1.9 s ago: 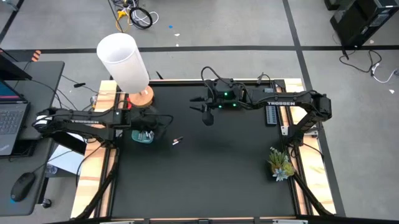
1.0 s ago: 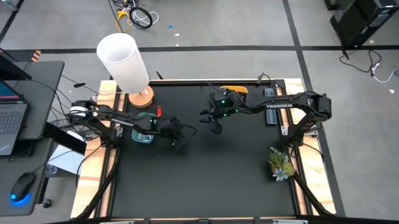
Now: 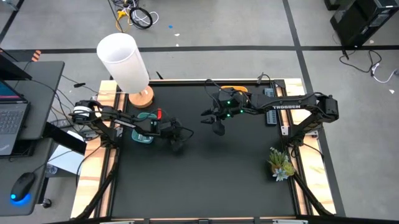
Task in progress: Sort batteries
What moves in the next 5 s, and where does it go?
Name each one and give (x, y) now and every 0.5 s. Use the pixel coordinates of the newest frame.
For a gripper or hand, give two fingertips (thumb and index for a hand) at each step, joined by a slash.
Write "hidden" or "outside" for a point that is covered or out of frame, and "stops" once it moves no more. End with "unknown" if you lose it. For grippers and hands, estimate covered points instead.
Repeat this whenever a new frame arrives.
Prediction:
black battery: hidden hidden (179, 138) (183, 134) (202, 103) (205, 103) (206, 102) (207, 101) (208, 99) (210, 97) (219, 97)
left gripper: (176, 141)/(180, 135) (177, 141)/(179, 136) (178, 140)/(180, 136) (186, 131)/(187, 127) (200, 109)/(199, 106) (206, 105)/(205, 101) (207, 104)/(205, 100) (206, 103)/(205, 98) (207, 103)/(205, 94) (204, 106)/(202, 95) (188, 123)/(188, 113)
right gripper: (201, 122)/(201, 114) (201, 122)/(201, 114) (203, 120)/(203, 113) (216, 114)/(217, 108) (210, 113)/(211, 107) (205, 109)/(207, 102) (204, 104)/(206, 100) (205, 101)/(206, 98) (206, 100)/(208, 96) (209, 98)/(210, 95) (218, 98)/(219, 95)

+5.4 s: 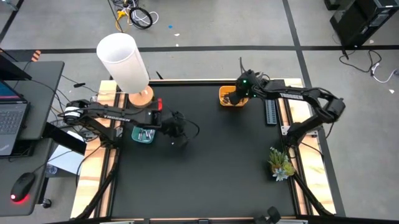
left gripper: (175, 138)/(178, 128) (176, 142)/(180, 133) (173, 145)/(176, 137) (173, 147)/(177, 138) (174, 147)/(177, 138) (174, 146)/(177, 139) (175, 145)/(177, 140) (176, 145)/(177, 141) (176, 144)/(178, 140) (164, 140)/(165, 135) (151, 136)/(153, 129)
right gripper: (224, 98)/(225, 95) (225, 99)/(226, 96) (224, 101)/(225, 95) (224, 97)/(227, 90) (226, 91)/(228, 85) (224, 91)/(227, 85) (223, 91)/(226, 86) (223, 92)/(226, 86) (222, 92)/(225, 87) (221, 93)/(223, 88) (219, 94)/(221, 89)

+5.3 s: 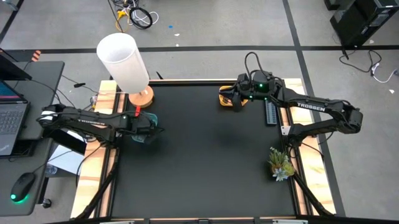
left gripper: (144, 133)/(146, 126) (140, 117)/(140, 112) (136, 101)/(135, 97) (141, 101)/(140, 99) (147, 111)/(146, 109) (153, 115)/(152, 113) stops
right gripper: (218, 94)/(220, 90) (238, 95)/(239, 91) (258, 96)/(259, 93) (263, 103)/(264, 100) (260, 110)/(261, 108) (255, 120)/(255, 117) stops
gloved hand: outside outside outside outside outside outside outside outside (32, 194)/(30, 177) (33, 189)/(30, 175) (36, 186)/(30, 174)

